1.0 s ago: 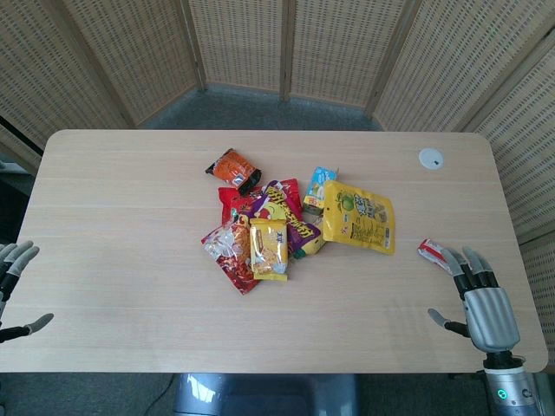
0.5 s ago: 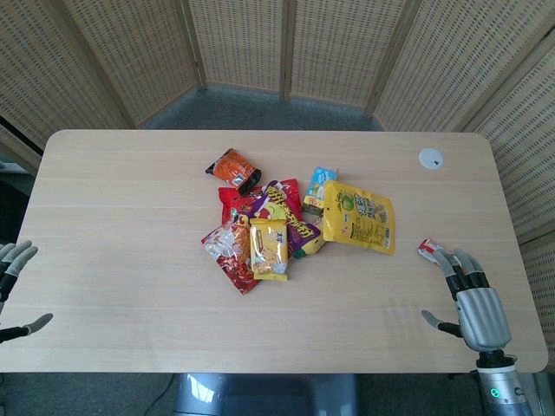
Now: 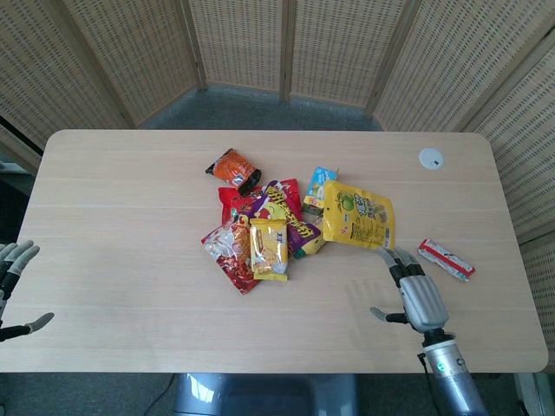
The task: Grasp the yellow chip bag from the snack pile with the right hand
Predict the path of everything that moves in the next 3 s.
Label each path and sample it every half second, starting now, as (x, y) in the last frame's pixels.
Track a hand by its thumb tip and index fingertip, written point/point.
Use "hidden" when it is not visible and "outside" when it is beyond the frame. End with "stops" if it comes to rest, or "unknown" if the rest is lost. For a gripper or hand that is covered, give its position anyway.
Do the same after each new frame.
yellow chip bag: (358, 217) (358, 217) (358, 217) (359, 215) (361, 220) (355, 216) (347, 203)
left robot hand: (54, 314)/(39, 248) (50, 311)/(35, 245) (48, 309)/(31, 242) (42, 307)/(22, 240) (42, 307)/(21, 239) (44, 307)/(24, 240) (45, 308)/(25, 240)
right robot hand: (370, 309)/(379, 249) (332, 278)/(345, 222) (340, 251)/(353, 201) (342, 239)/(358, 192) (348, 231)/(363, 194) (348, 219)/(355, 197) (342, 207)/(345, 179)

